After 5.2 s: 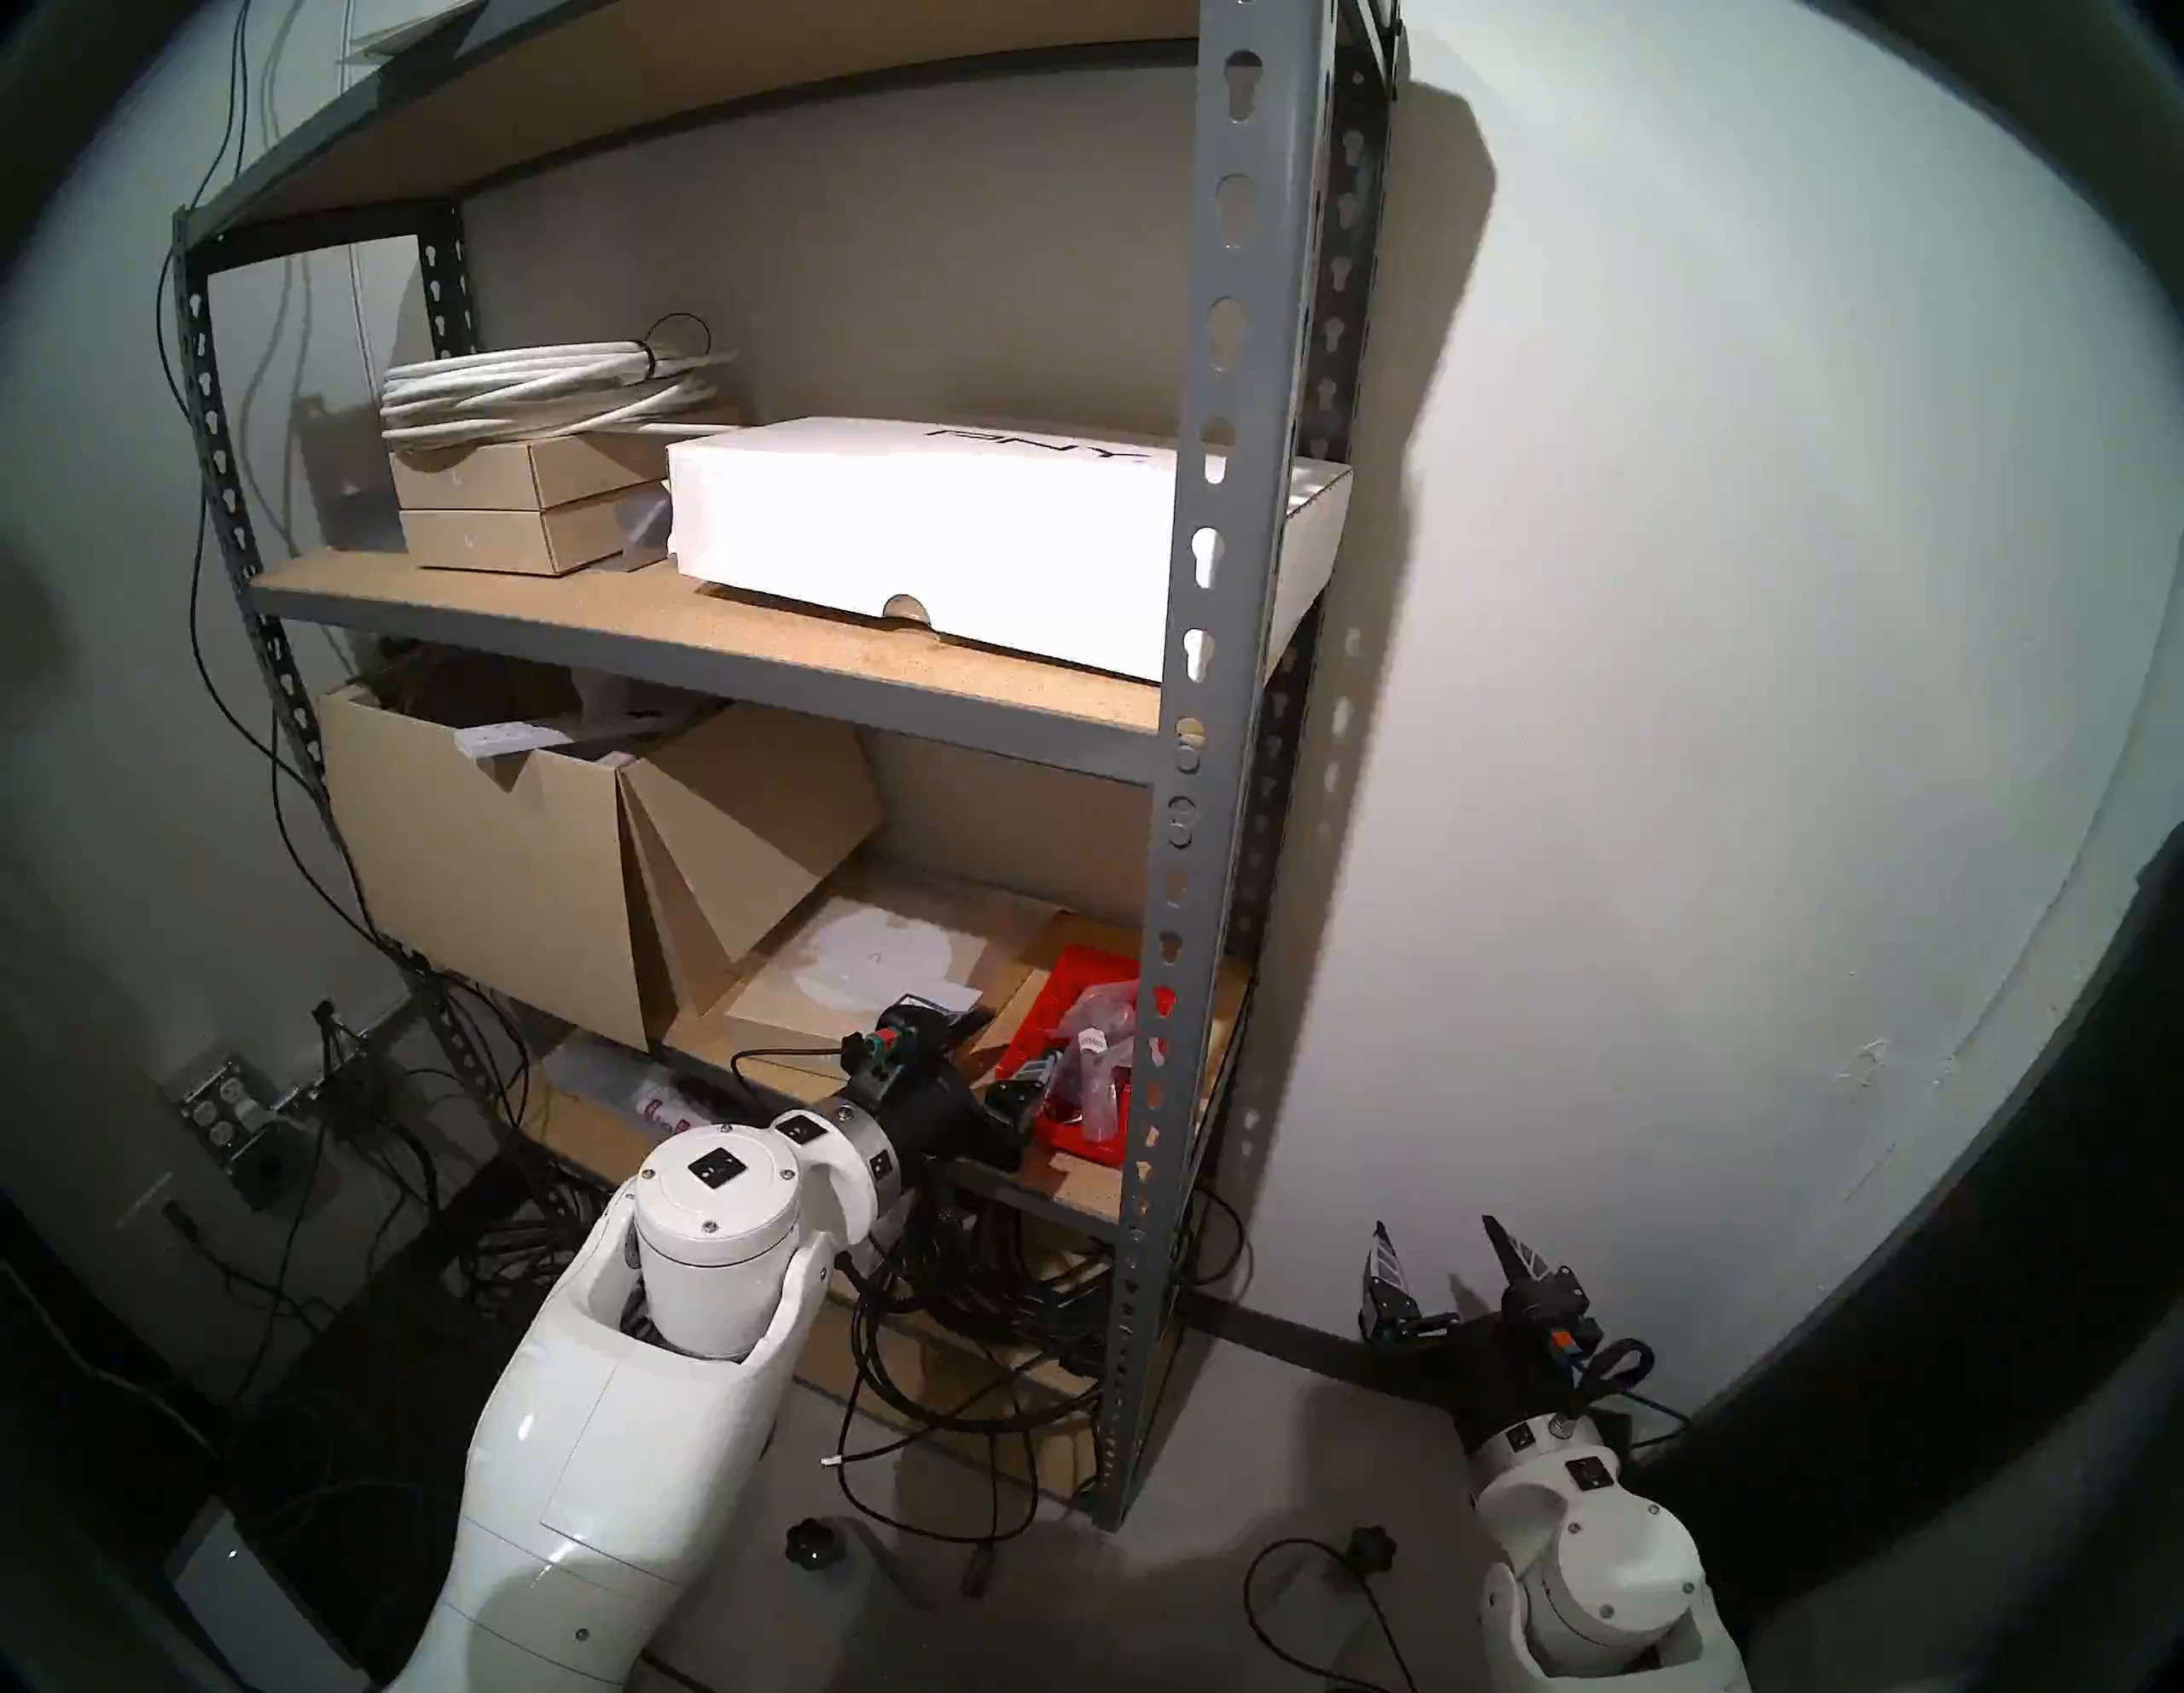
clear plastic bag with dark parts: [1089, 1065] [1089, 1065] [1089, 1065] [1086, 1063] [1079, 1058] [1071, 1055] [1070, 1044] [1069, 1006] [1026, 970] [969, 949] [924, 942]
small clear plastic packet: [1102, 1007] [1102, 1007] [1102, 1007] [1101, 1005] [1098, 1000] [1091, 997] [1090, 986] [1091, 950] [1056, 920] [999, 907] [951, 905]
red plastic bin: [1078, 1055] [1078, 1055] [1078, 1055] [1078, 1052] [1076, 1045] [1071, 1041] [1068, 1031] [1067, 992] [1032, 956] [977, 937] [931, 934]
robot's left gripper: [989, 1013]/[1052, 1046] [1007, 1024]/[1069, 1058] [1005, 1018]/[1065, 1051] [1011, 1033]/[1061, 1060] [1023, 1032]/[1049, 1045] [1005, 1024]/[1019, 1030] [1014, 1012]/[1028, 1016] [1019, 974]/[1033, 979] [979, 935]/[993, 939] [914, 914]/[927, 917] [867, 922]/[879, 924]

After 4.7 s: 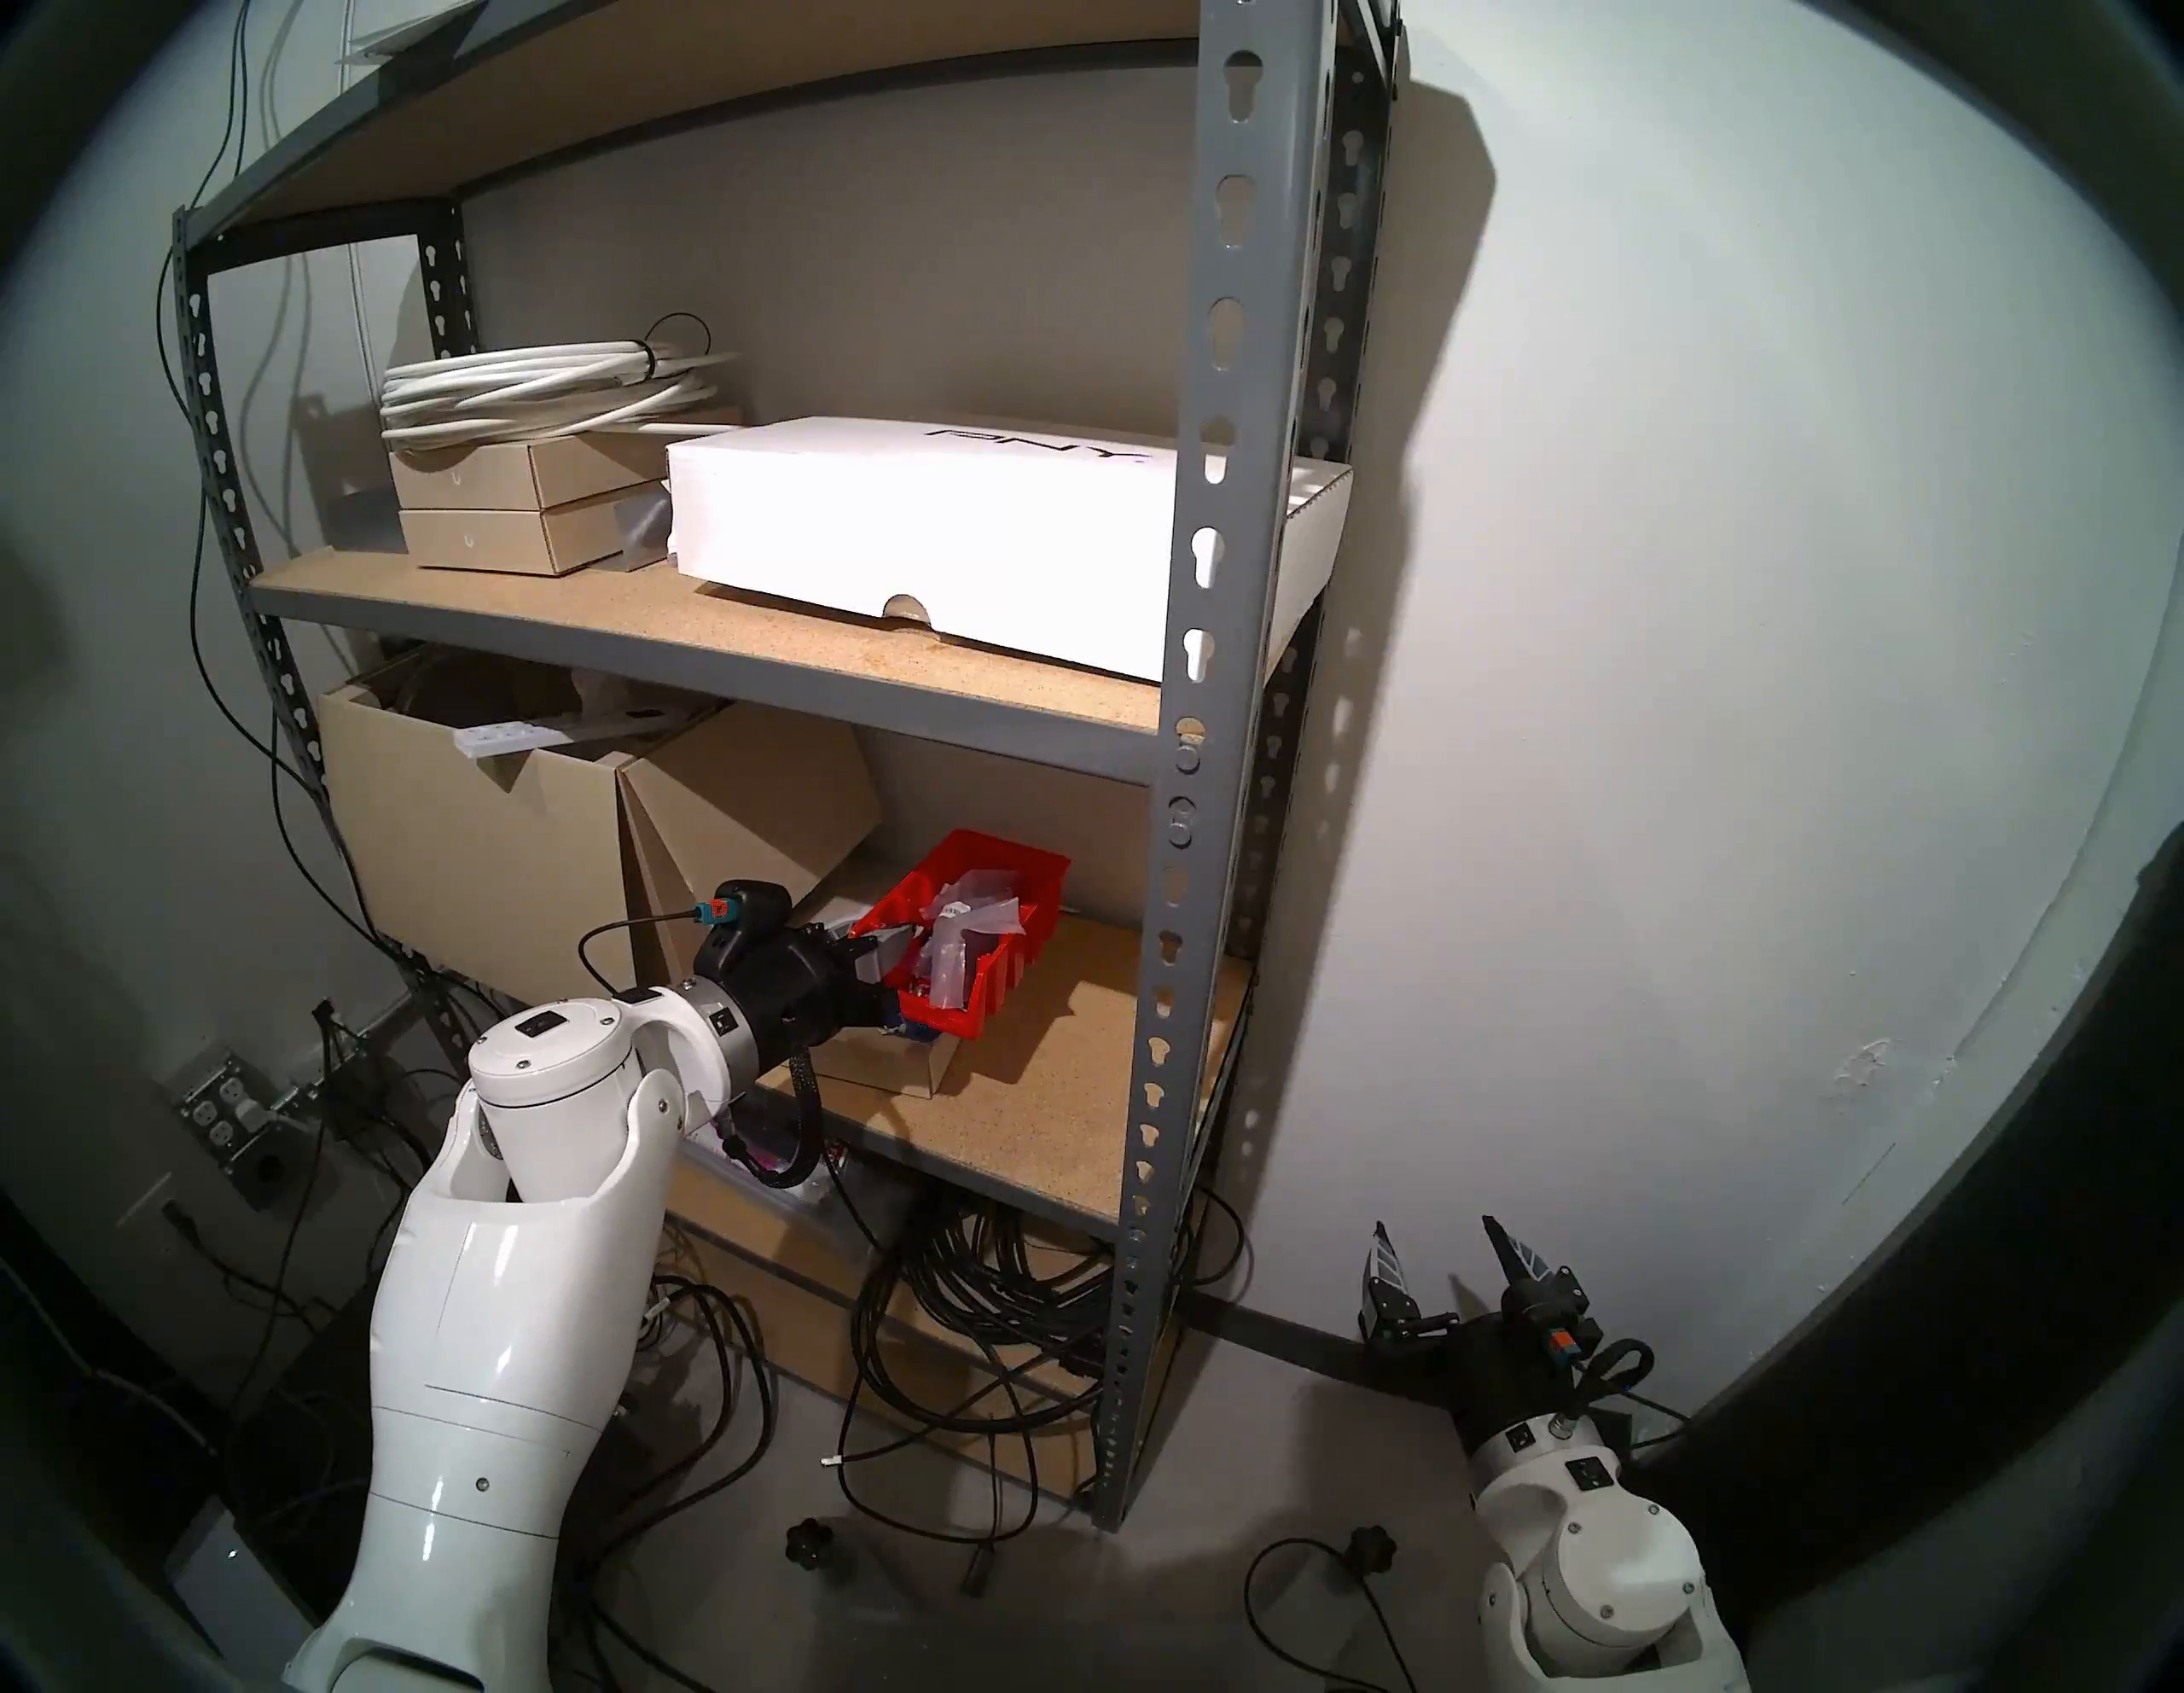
clear plastic bag with dark parts: [949, 942] [908, 942] stops
small clear plastic packet: [976, 905] [935, 905] stops
red plastic bin: [955, 932] [915, 935] stops
robot's left gripper: [894, 918]/[907, 921] [856, 918]/[869, 920] [848, 929]/[860, 931] [856, 928]/[868, 930] [851, 914]/[868, 917] [820, 887]/[881, 899] [792, 863]/[864, 878] [749, 881]/[835, 896] [734, 908]/[834, 926] [696, 974]/[803, 987] [691, 989]/[798, 1001]

